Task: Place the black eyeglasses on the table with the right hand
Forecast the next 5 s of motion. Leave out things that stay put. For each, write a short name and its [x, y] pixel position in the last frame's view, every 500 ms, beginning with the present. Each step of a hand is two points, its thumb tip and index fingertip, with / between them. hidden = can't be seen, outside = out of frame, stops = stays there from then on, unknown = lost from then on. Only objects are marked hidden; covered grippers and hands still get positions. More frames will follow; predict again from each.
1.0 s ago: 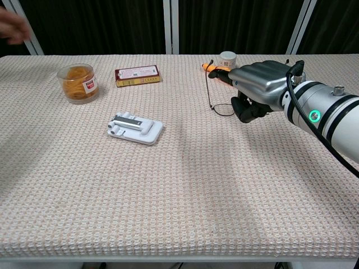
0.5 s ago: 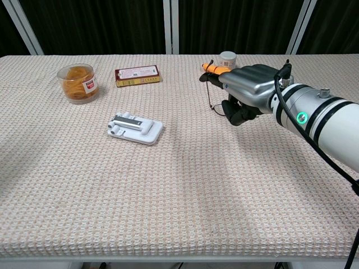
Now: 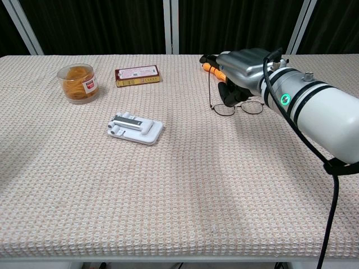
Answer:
black eyeglasses: [241, 98] [243, 101] [244, 103] [244, 103] [244, 103] [242, 104] [238, 105] stops
right robot hand: [220, 84]/[200, 60] [250, 90]/[230, 68] [276, 79]/[260, 57] [332, 39]/[332, 14] [324, 92]/[305, 66] [275, 99]/[261, 73] [246, 114]/[230, 90] [240, 107]/[224, 83] [251, 116]/[234, 90] [247, 125]/[231, 99] [251, 112]/[234, 84]

